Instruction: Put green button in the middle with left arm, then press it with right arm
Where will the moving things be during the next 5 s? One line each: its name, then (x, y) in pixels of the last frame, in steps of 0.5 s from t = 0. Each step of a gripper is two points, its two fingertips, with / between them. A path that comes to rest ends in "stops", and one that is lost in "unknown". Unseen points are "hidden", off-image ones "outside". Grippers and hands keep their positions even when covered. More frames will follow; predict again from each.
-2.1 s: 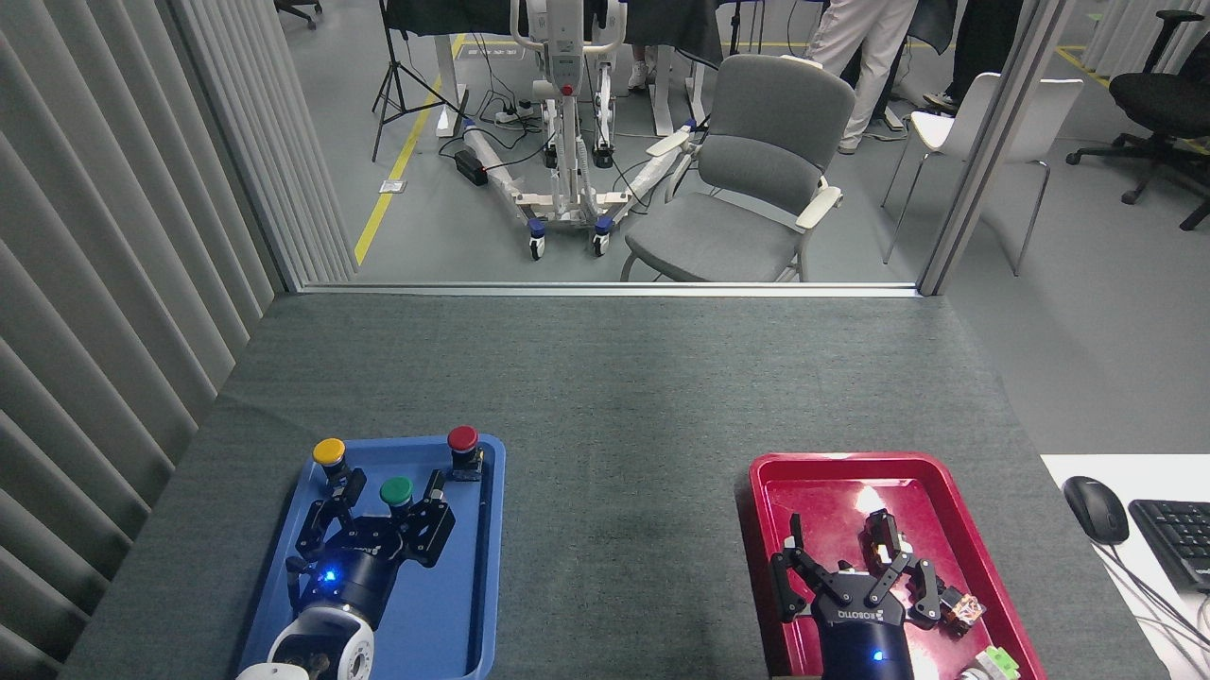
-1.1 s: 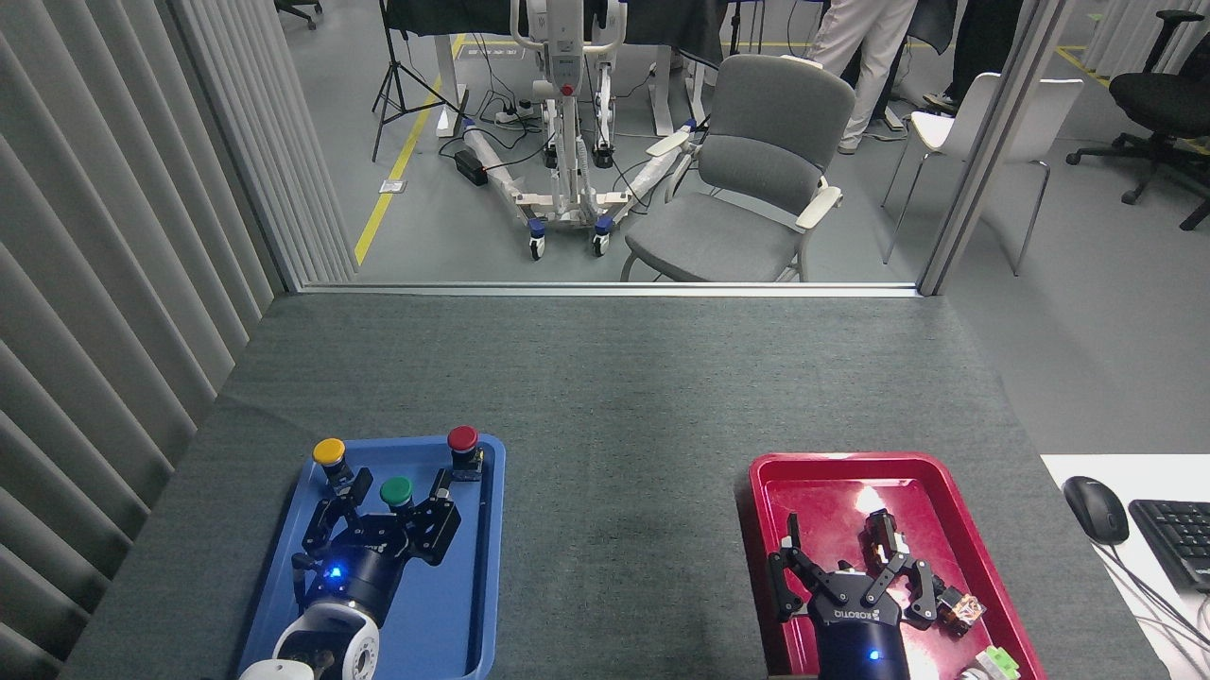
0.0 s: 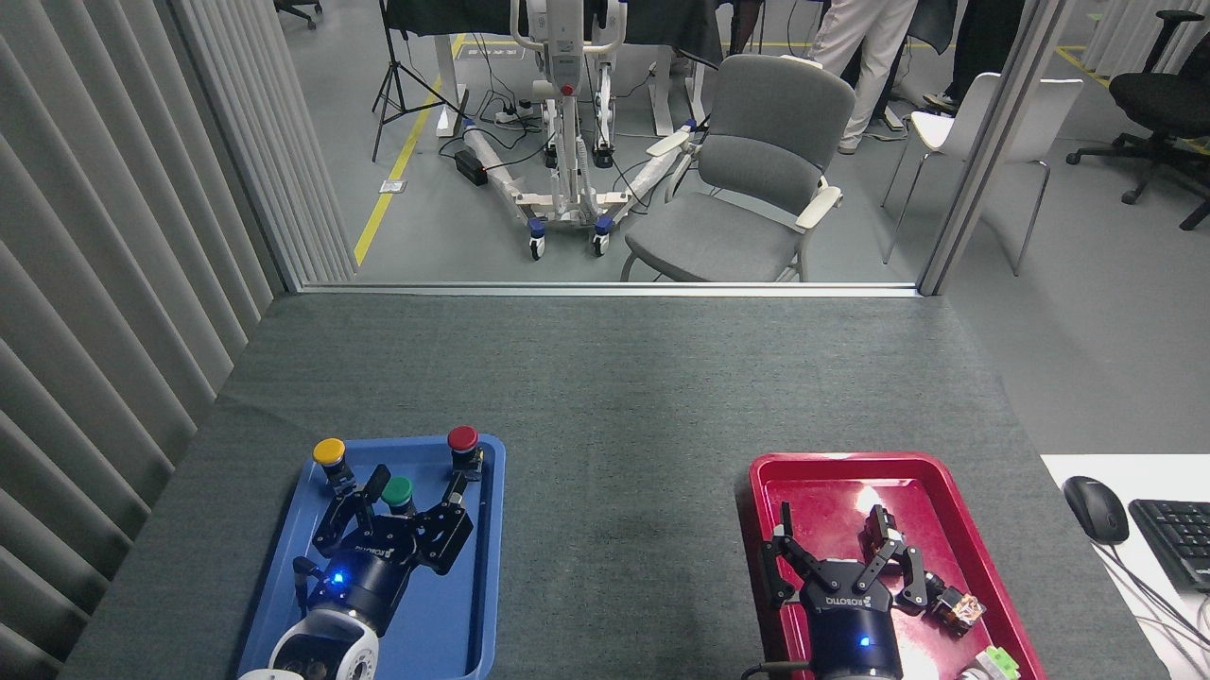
green push button: (399, 504) (399, 504) (399, 504) (399, 504) (399, 504) (399, 504) (402, 504) (410, 503) (426, 493) (533, 516) (605, 534)
robot's left gripper: (388, 464)/(458, 470) (418, 472)/(483, 487) (386, 502)/(453, 506) (365, 522)/(434, 514) (354, 528)/(424, 513) (357, 496)/(427, 482) (363, 493)/(427, 481) (402, 486)/(417, 484) (428, 474)/(435, 474) (544, 508)/(544, 508) (625, 522)/(625, 522)

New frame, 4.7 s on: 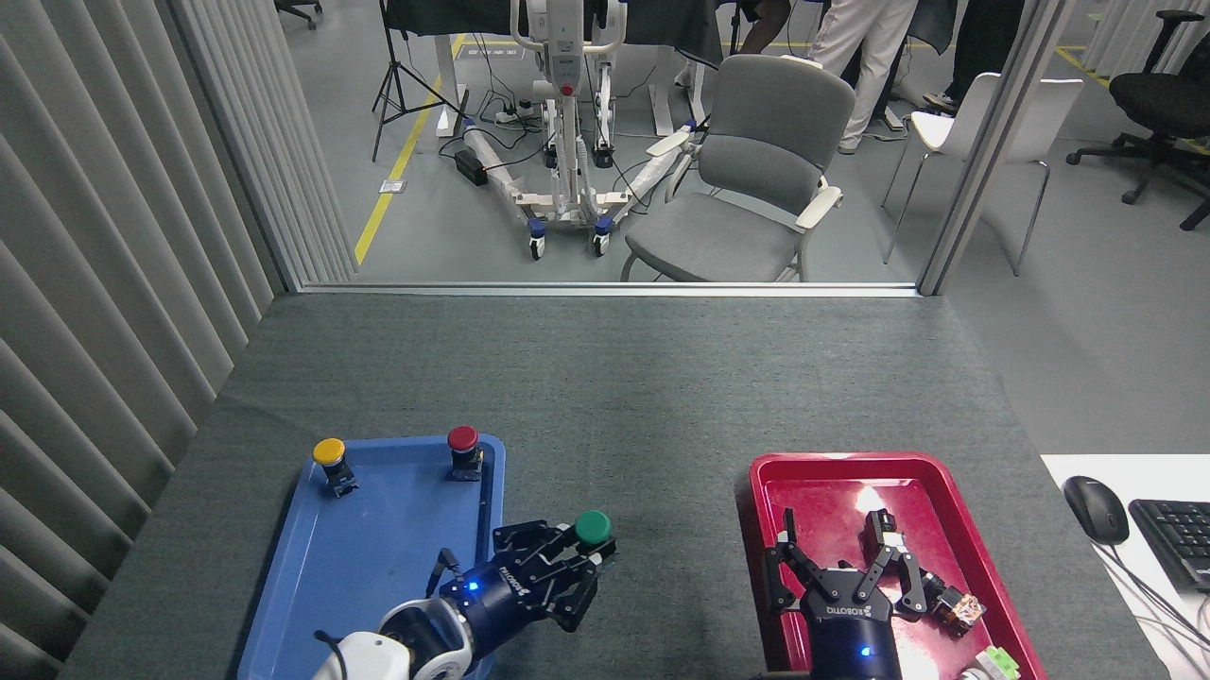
green push button: (594, 538) (614, 531) (613, 557) stops
robot's left gripper: (606, 528)/(606, 528) (623, 520)/(624, 520) (590, 524)/(645, 560) (568, 521)/(625, 554) (446, 520)/(512, 528) (412, 497)/(479, 496) (408, 482)/(481, 484) (405, 483)/(477, 485) (408, 484)/(480, 486) (414, 484)/(486, 487) (435, 484)/(506, 490)
robot's right gripper: (870, 513)/(789, 510) (862, 510)/(782, 508) (858, 501)/(779, 499) (847, 504)/(767, 504) (822, 504)/(743, 508) (751, 494)/(709, 502) (661, 492)/(660, 493) (613, 501)/(613, 501) (605, 514)/(605, 514) (612, 540)/(612, 540) (646, 482)/(599, 505)

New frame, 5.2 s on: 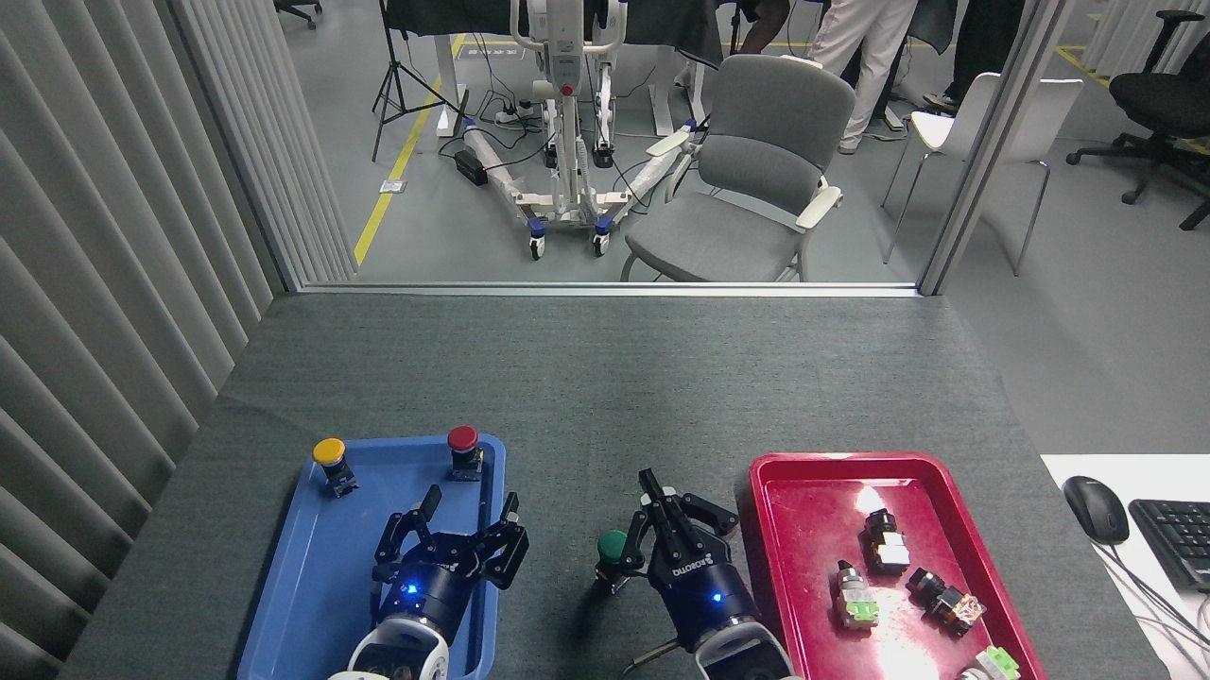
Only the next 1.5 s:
robot's right gripper: (685, 469)/(615, 494) (731, 476)/(655, 484) (748, 490)/(671, 494) (754, 492)/(676, 494)

